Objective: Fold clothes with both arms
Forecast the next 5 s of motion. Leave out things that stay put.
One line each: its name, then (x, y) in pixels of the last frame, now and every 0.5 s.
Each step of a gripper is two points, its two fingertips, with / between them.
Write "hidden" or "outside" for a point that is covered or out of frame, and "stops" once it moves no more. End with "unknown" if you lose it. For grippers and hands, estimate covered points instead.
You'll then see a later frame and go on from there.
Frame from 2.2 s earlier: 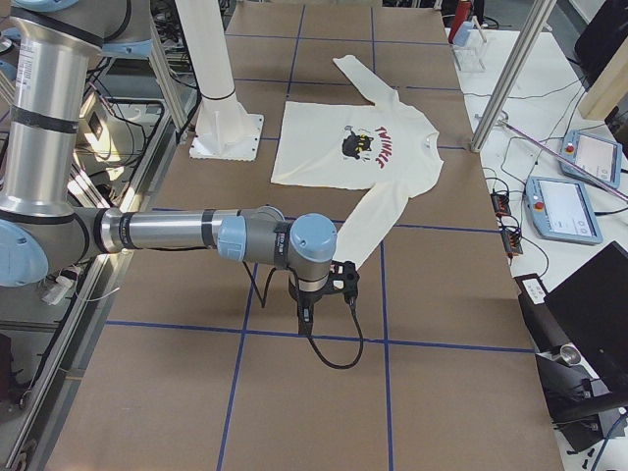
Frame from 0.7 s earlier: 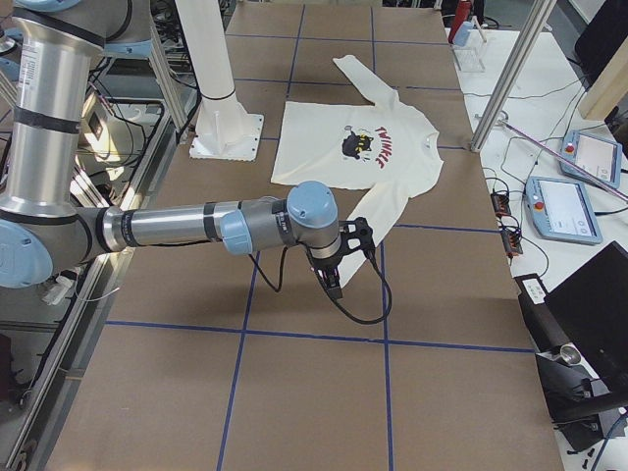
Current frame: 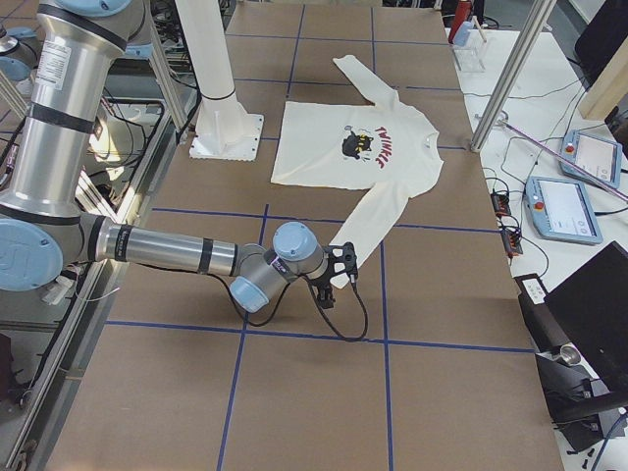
robot's right gripper: (329, 270)/(332, 300) (342, 267)/(344, 292) (346, 269)/(348, 290) (343, 271)/(345, 290) (342, 274)/(344, 285) (343, 273)/(343, 274) (350, 241)/(350, 242) (371, 180)/(371, 181) (389, 118)/(389, 118) (388, 106)/(387, 106) (385, 92)/(385, 93)

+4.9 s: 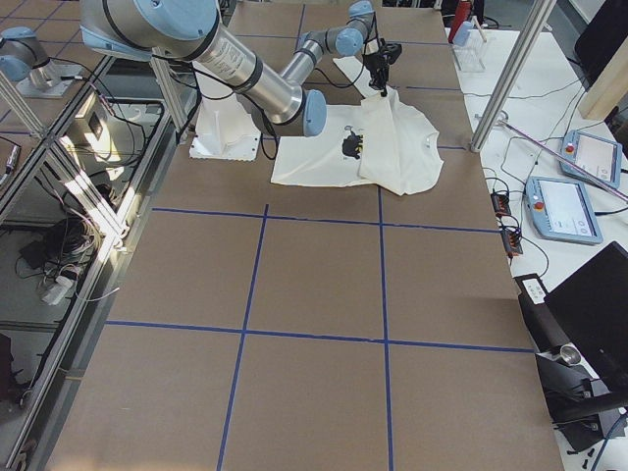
robot's left gripper: outside outside outside outside/(358, 0) (357, 17)/(345, 25) (347, 37)/(336, 46) (340, 52)/(330, 60) (337, 57)/(329, 63) (337, 58)/(331, 63) (336, 61)/(336, 61) (355, 58)/(355, 58)
robot's right gripper: (385, 96)/(385, 96) (389, 80)/(387, 84) (394, 62)/(384, 75) (402, 90)/(396, 105) (395, 142)/(398, 161) (366, 193)/(375, 217) (353, 207)/(362, 233) stops

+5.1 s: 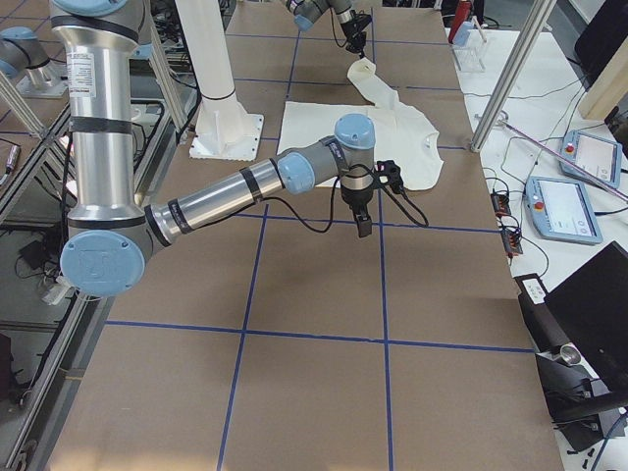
robot's left gripper: (363, 58)/(363, 58) (381, 60)/(381, 60) (383, 92)/(383, 92) (376, 133)/(376, 133) (372, 152)/(372, 153) (369, 156)/(369, 161) (365, 139)/(361, 151) (355, 107)/(348, 117) (337, 83)/(331, 93) (308, 92)/(307, 98) (293, 99)/(293, 104)
robot's right gripper: (354, 209)/(363, 235) (354, 210)/(363, 236) (354, 211)/(363, 237) (354, 212)/(362, 238) (353, 213)/(361, 239) (354, 212)/(362, 238) (359, 197)/(363, 223) (343, 167)/(341, 191) (307, 155)/(299, 177) (296, 154)/(286, 175) (296, 154)/(287, 175)

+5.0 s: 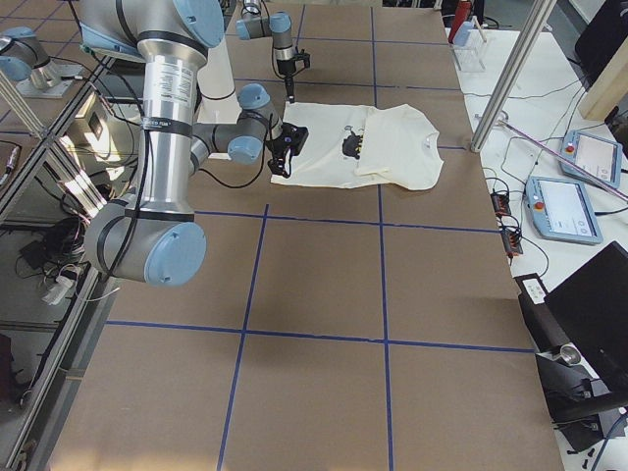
robot's right gripper: (296, 154)/(287, 175) (297, 154)/(287, 175) (297, 154)/(287, 175) (297, 154)/(287, 175) (297, 154)/(287, 175) (295, 155)/(285, 174) (292, 158)/(283, 172) (286, 165)/(277, 179) (281, 171)/(272, 184) (278, 174)/(272, 182) (275, 178)/(275, 178)

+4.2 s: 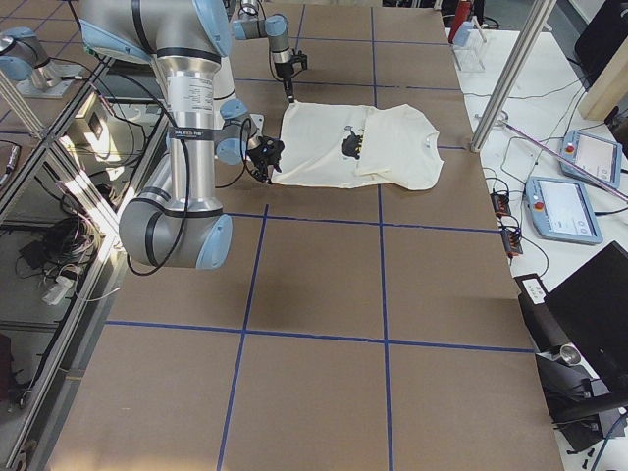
cream long-sleeve cat-print shirt: (357, 146) (352, 143) (347, 141) (341, 138) (331, 135) (332, 136) (341, 140) stops
robot's left gripper: (293, 103)/(293, 103) (293, 102)/(293, 102) (293, 100)/(293, 100) (277, 61)/(277, 61) (274, 45)/(274, 45) (320, 51)/(320, 51) (352, 59)/(352, 59) (369, 86)/(369, 86) (372, 96)/(372, 96) (368, 90)/(366, 95) (335, 84)/(329, 93)
robot's right gripper: (280, 172)/(271, 184) (276, 178)/(274, 180) (275, 175)/(275, 175) (257, 141)/(257, 142) (258, 127)/(257, 127) (297, 125)/(297, 125) (337, 136)/(337, 136) (369, 162)/(369, 162) (378, 175)/(377, 175) (375, 170)/(372, 178) (369, 161)/(364, 178)

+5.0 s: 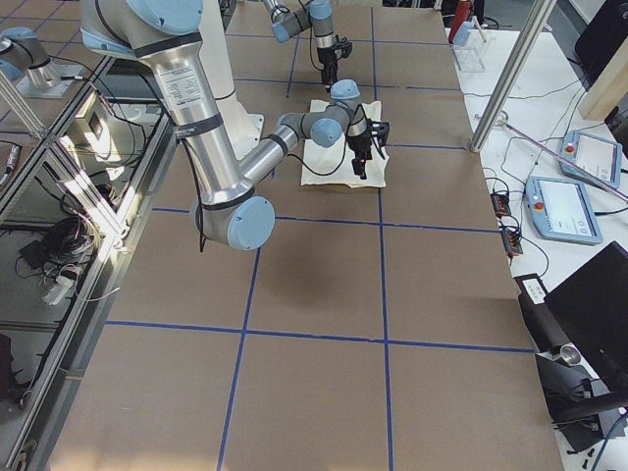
cream long-sleeve cat-print shirt: (344, 143) (344, 143) (344, 143) (344, 143) (353, 134) (363, 126) (375, 125) (386, 123) stops
robot's left gripper: (335, 84)/(329, 93) (315, 98)/(312, 104) (314, 101)/(312, 106) (313, 103)/(313, 103) (340, 88)/(340, 89) (388, 86)/(388, 87) (423, 95)/(423, 95) (419, 83)/(416, 89) (409, 74)/(403, 84) stops
robot's right gripper: (369, 161)/(364, 178) (369, 160)/(364, 178) (370, 160)/(364, 178) (370, 160)/(364, 178) (369, 160)/(364, 178) (369, 157)/(364, 175) (367, 150)/(361, 169) (362, 143)/(355, 161) (372, 134)/(363, 149) (372, 137)/(365, 150) (369, 139)/(363, 150)

